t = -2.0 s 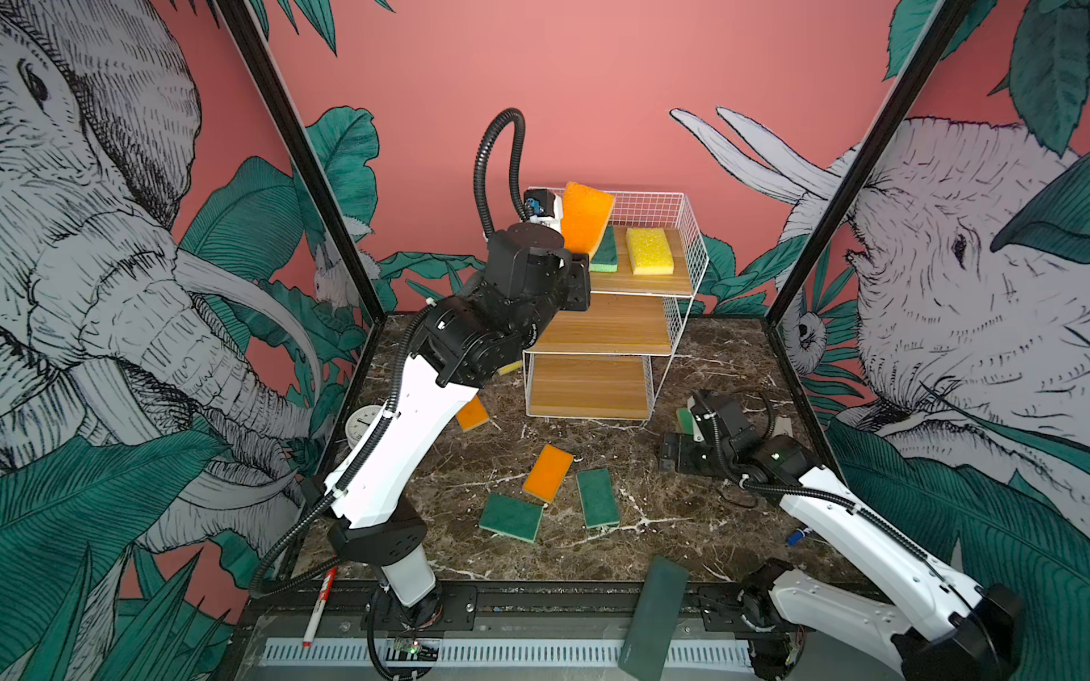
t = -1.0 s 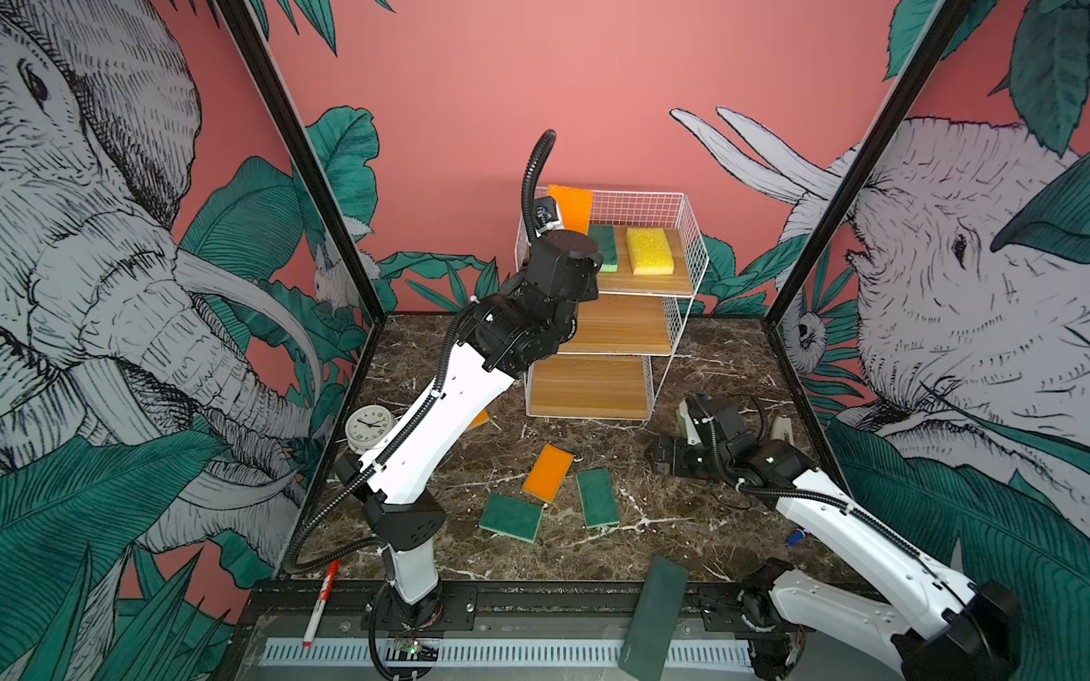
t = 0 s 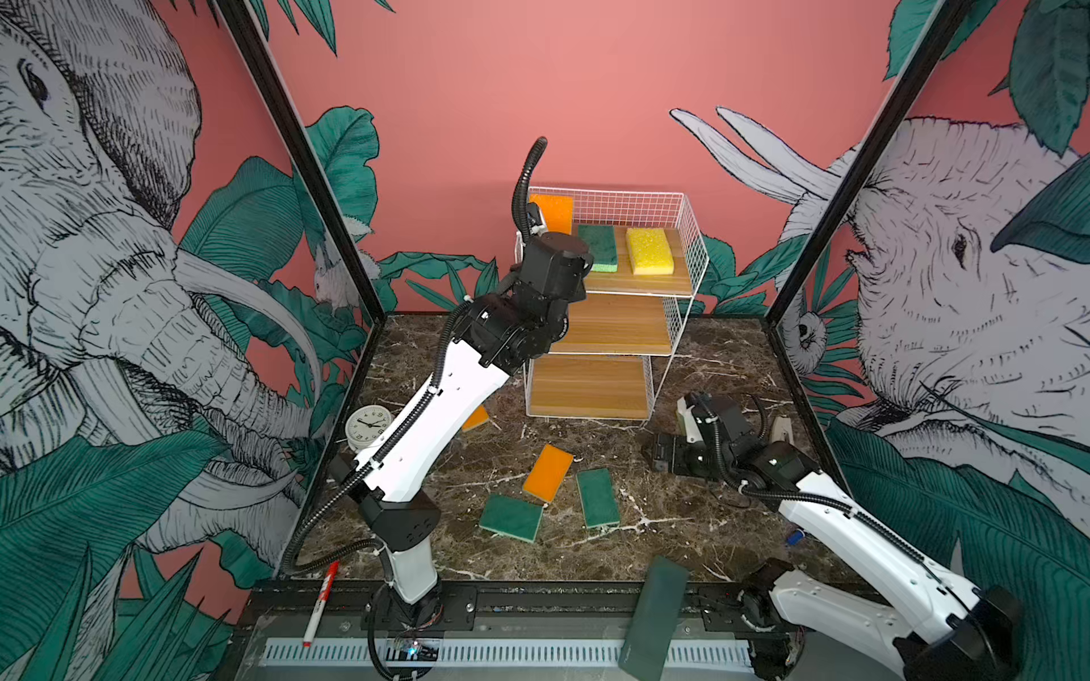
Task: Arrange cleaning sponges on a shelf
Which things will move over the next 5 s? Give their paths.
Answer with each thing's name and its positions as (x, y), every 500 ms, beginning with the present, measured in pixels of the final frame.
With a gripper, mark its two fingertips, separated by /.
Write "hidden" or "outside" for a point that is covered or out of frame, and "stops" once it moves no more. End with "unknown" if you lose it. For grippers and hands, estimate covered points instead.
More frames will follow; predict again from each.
orange sponge: (550, 223) (552, 226) (553, 233) (557, 252) hidden hidden hidden hidden hidden hidden hidden
robot's left gripper: (535, 263)/(565, 256) (535, 267)/(567, 259) (531, 270)/(571, 258) (529, 273)/(568, 260) (542, 272)/(565, 266) (574, 226)/(574, 226) (570, 247)/(570, 247) (580, 252)/(580, 252) (579, 251)/(579, 251) stops

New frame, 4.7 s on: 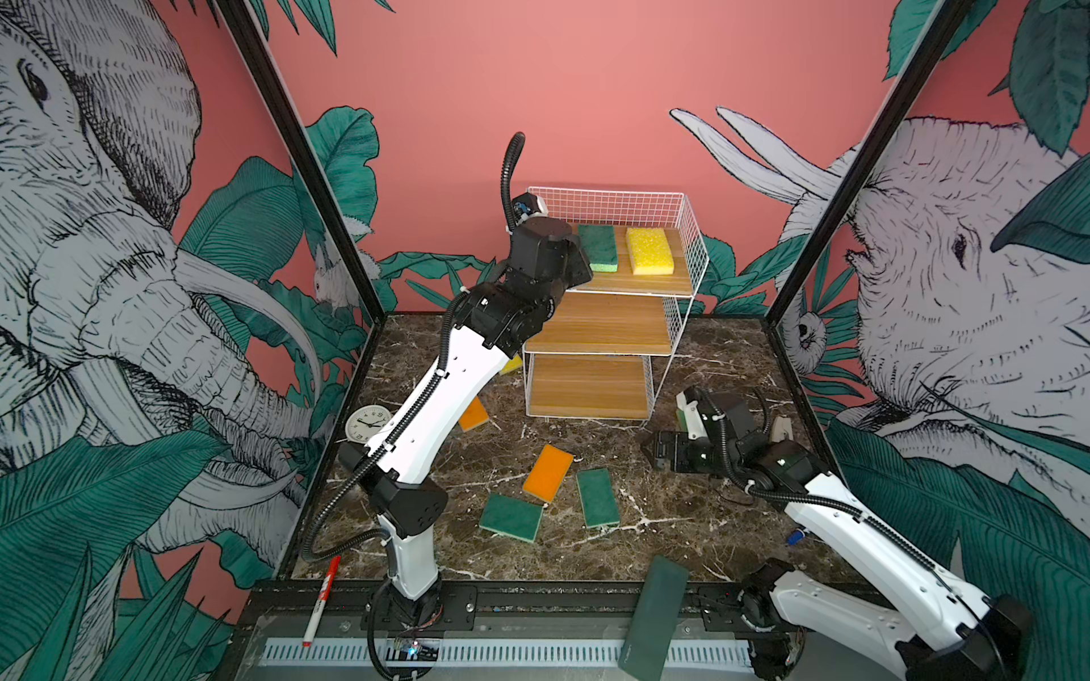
robot's left gripper: (571, 247)/(571, 247) (566, 251)/(567, 251) (561, 247)/(561, 246) (559, 242)/(559, 242) (565, 242)/(565, 242) (554, 252)/(554, 252) (561, 287)/(562, 287) (566, 286)/(566, 286) (567, 280)/(567, 280) (566, 274)/(566, 274) (565, 272)/(566, 271)

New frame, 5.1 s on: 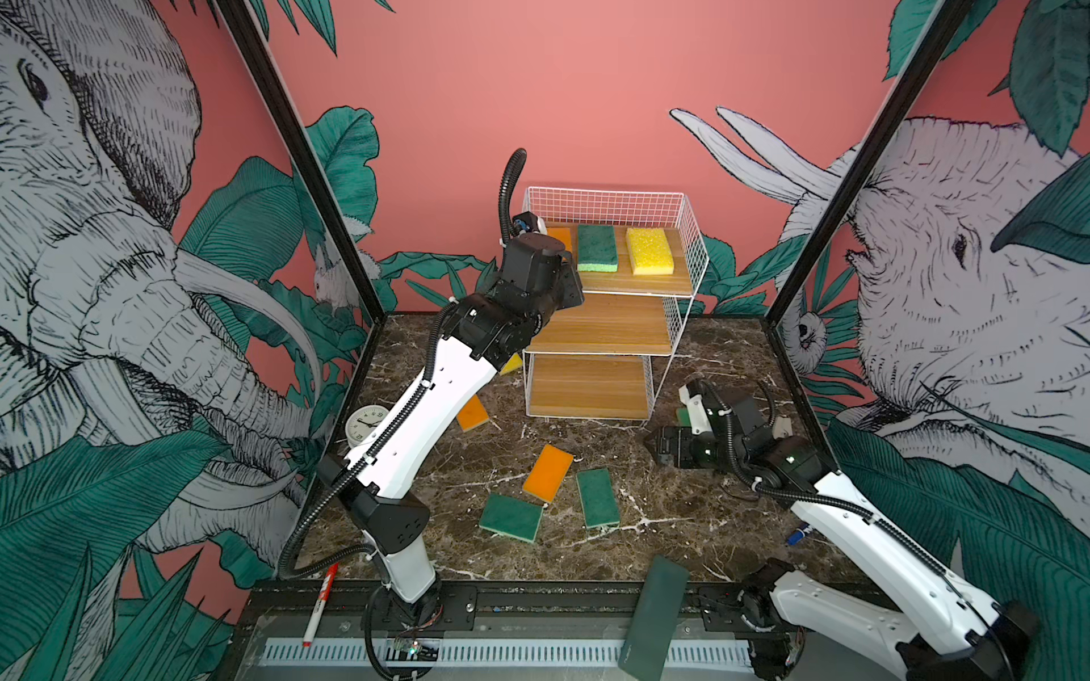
robot's left gripper: (565, 272)/(565, 271) (559, 268)/(559, 268) (551, 264)/(552, 264) (556, 262)/(556, 262) (565, 268)/(567, 268) (464, 316)/(487, 314) (426, 401)/(454, 395) (436, 399)/(467, 388) stops
robot's right gripper: (644, 442)/(683, 442) (644, 442)/(683, 442) (644, 442)/(682, 443) (643, 443)/(682, 443) (644, 441)/(683, 441) (669, 428)/(716, 430) (704, 444)/(753, 454) (686, 444)/(729, 451) (681, 441)/(718, 448) (689, 447)/(713, 452) (688, 455)/(711, 459)

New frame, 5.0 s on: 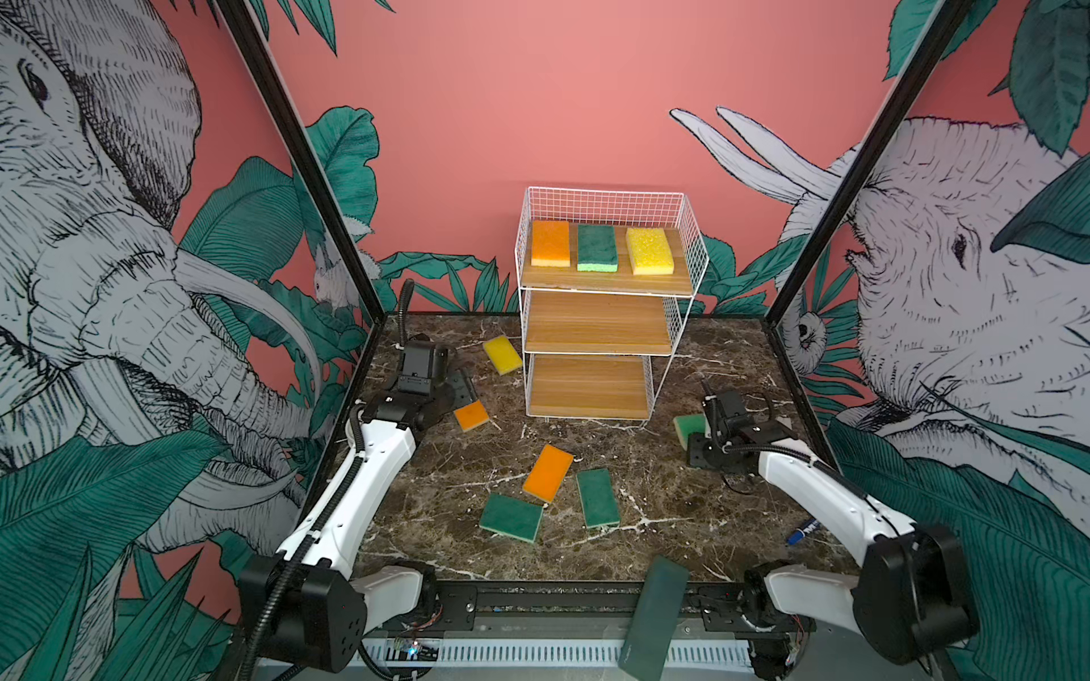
green and yellow sponge: (693, 436) (678, 410) (650, 367) (640, 348) (638, 333) (638, 321) (640, 318) (646, 317) (646, 315) (643, 325) (641, 330)
robot's right gripper: (688, 455)/(711, 459) (673, 441)/(697, 444) (636, 395)/(659, 397) (631, 372)/(655, 374) (629, 353)/(656, 357) (630, 343)/(657, 347) stops

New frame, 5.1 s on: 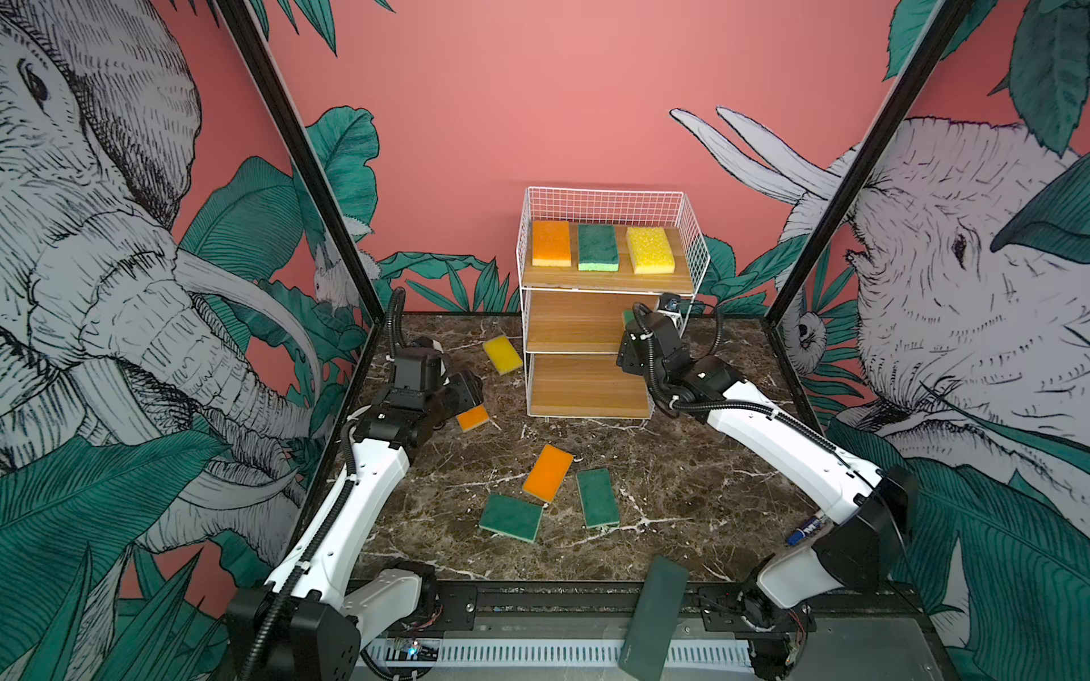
robot's right gripper: (626, 339)/(663, 347) (641, 350)/(673, 357) (651, 368)/(652, 369) (646, 362)/(647, 362) (644, 361)/(645, 361) (639, 353)/(640, 353) (639, 343)/(640, 343) stops

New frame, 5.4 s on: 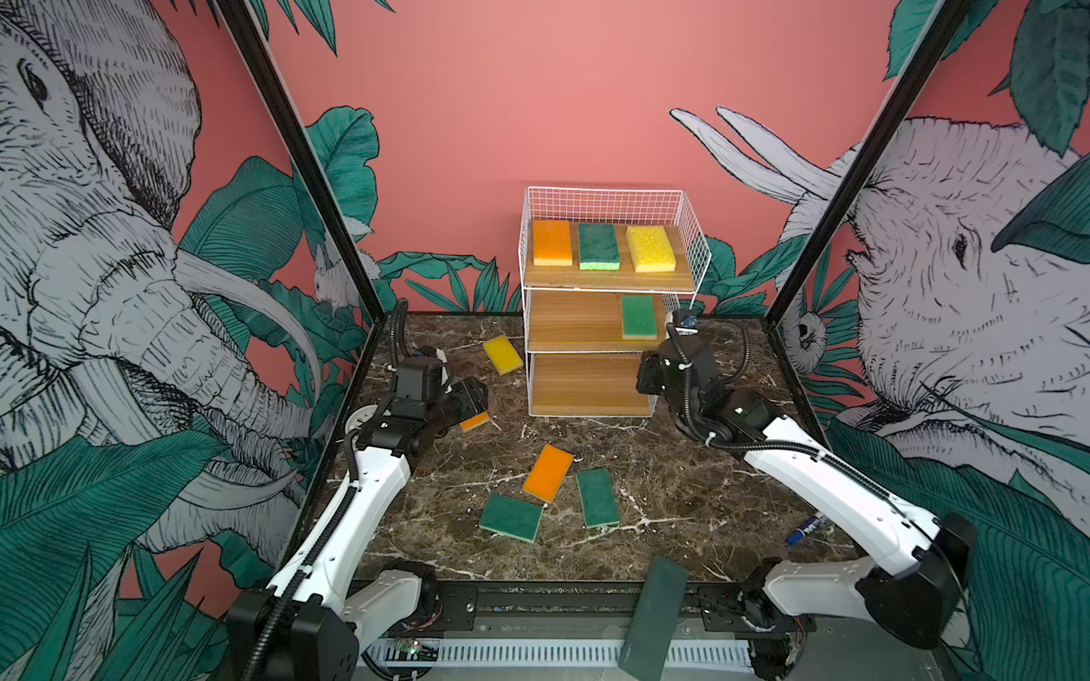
orange sponge: (467, 407) (467, 407) hidden hidden hidden hidden (501, 405) (560, 370) (595, 342) (604, 326) (605, 320)
robot's left gripper: (460, 401)/(486, 389) (443, 431)/(483, 415) (449, 433)/(485, 419) (457, 427)/(492, 414) (461, 428)/(485, 420) (465, 436)/(486, 430) (485, 435)/(510, 435) (554, 405)/(579, 409) (582, 370)/(608, 372) (589, 349)/(618, 351) (585, 344)/(613, 346)
robot's right gripper: (643, 354)/(658, 356) (680, 389)/(722, 395) (696, 426)/(739, 434) (691, 426)/(732, 434) (694, 430)/(734, 439) (696, 429)/(737, 438) (695, 433)/(734, 443) (693, 432)/(731, 443) (688, 430)/(725, 441) stops

